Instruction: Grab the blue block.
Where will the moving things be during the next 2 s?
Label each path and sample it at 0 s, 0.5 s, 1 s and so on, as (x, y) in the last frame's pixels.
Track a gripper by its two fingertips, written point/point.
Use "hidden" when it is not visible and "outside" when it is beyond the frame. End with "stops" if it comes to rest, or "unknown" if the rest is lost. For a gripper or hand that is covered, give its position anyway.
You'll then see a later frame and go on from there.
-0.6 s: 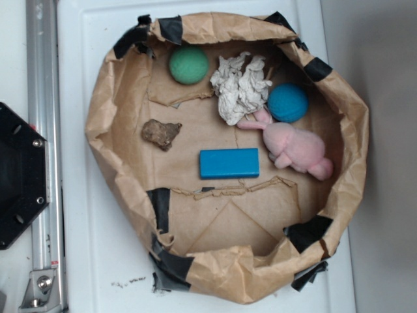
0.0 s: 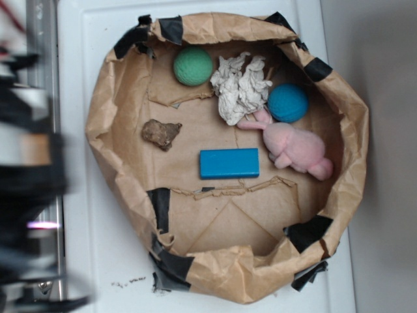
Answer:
blue rectangular block: (229, 164) hidden hidden hidden (274, 153)
black robot gripper: outside (233, 197)/(233, 121) (228, 189)/(229, 136) (246, 182)/(249, 135) (264, 175)/(268, 133)

